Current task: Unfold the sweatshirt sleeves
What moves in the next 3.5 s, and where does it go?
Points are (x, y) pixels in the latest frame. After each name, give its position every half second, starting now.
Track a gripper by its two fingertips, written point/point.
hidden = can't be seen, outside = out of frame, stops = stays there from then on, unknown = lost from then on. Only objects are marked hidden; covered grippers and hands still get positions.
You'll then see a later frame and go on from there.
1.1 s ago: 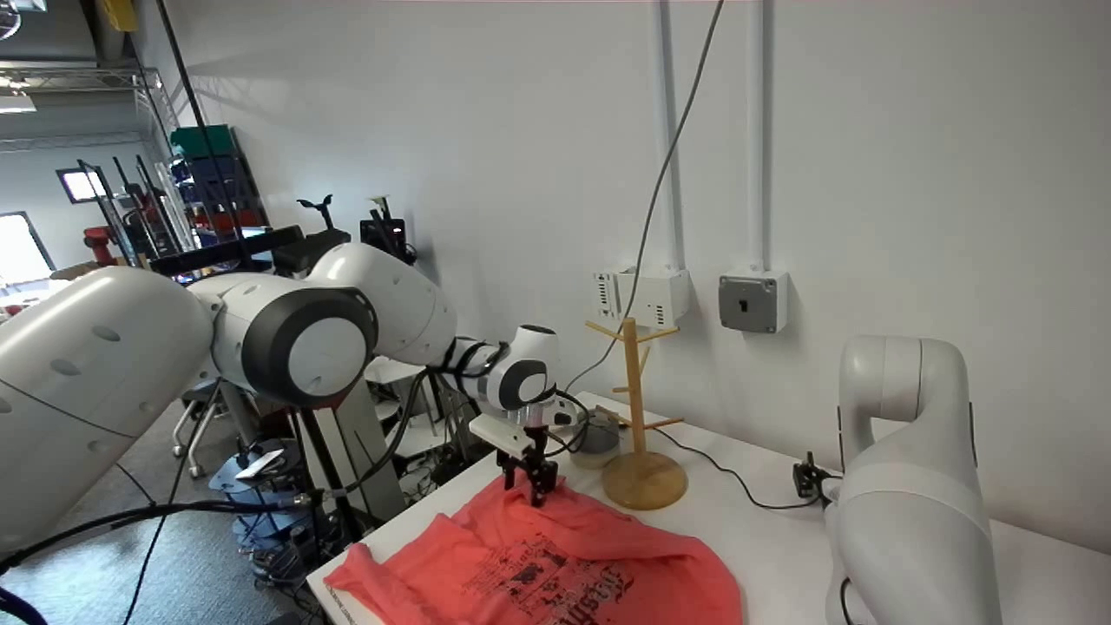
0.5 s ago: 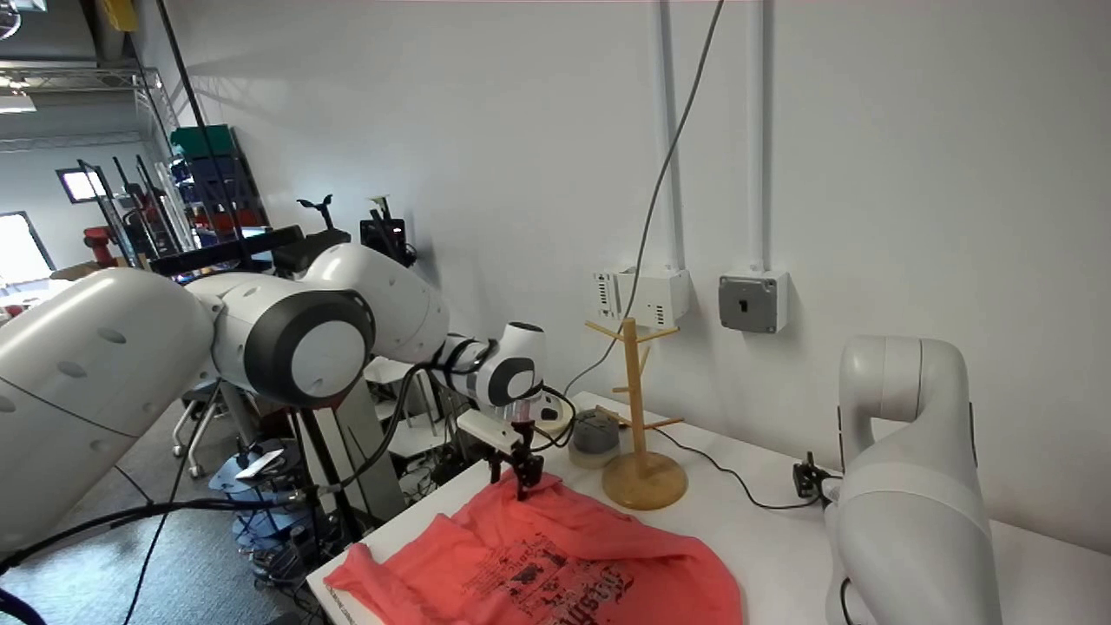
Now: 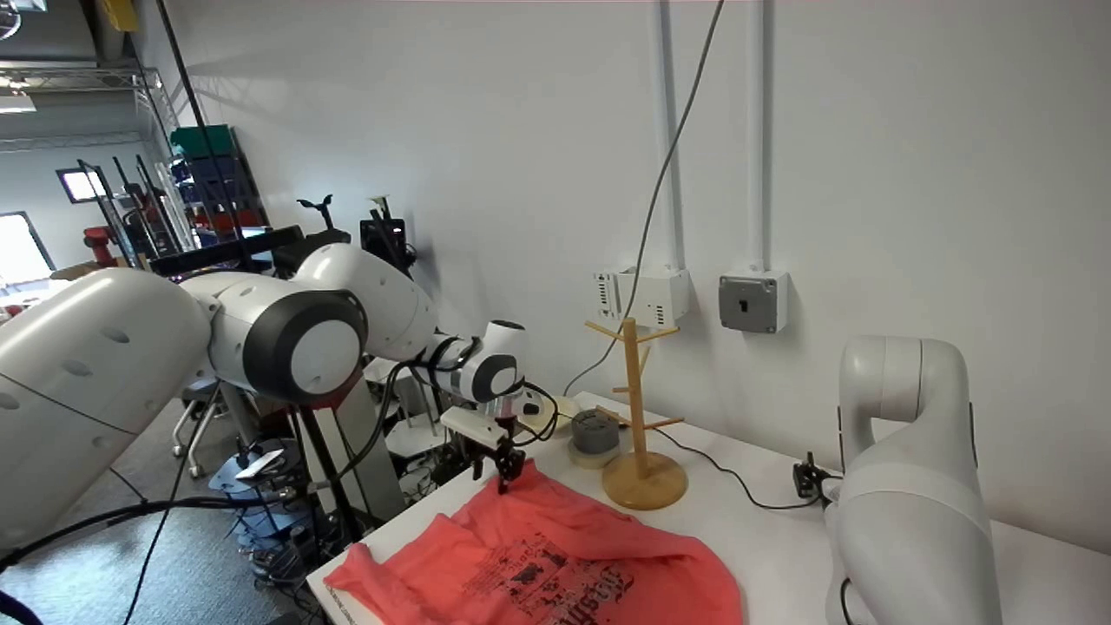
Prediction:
gripper: (504, 492)/(480, 479) (495, 489)/(470, 477) (506, 484)/(476, 478) (520, 488)/(481, 484) (537, 511)/(497, 501) (527, 531)/(491, 506) (483, 521)/(447, 493) (468, 498)/(430, 474)

